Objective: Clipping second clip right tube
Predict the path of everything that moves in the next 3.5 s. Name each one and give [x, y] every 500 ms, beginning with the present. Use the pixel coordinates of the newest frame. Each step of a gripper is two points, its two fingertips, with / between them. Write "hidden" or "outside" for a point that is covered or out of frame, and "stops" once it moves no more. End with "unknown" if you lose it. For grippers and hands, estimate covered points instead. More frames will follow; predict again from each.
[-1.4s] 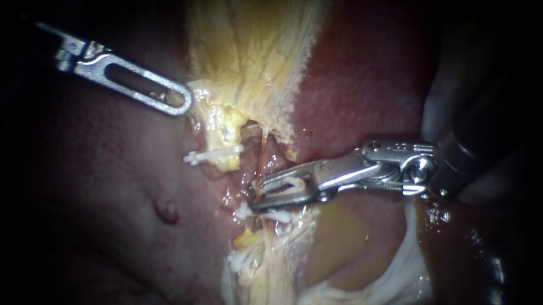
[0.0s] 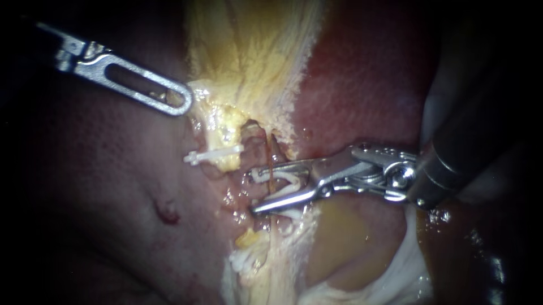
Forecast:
white surgical clip: [277, 187] [274, 190] [272, 193] [271, 197] [272, 213] [272, 215] [271, 212] [271, 210]
right gripper: [253, 209]/[252, 172] [251, 214]/[250, 177] [250, 218]/[247, 181] [251, 224]/[246, 186] [251, 241]/[247, 200] [252, 241]/[246, 201] [250, 236]/[244, 199] [249, 232]/[243, 198]

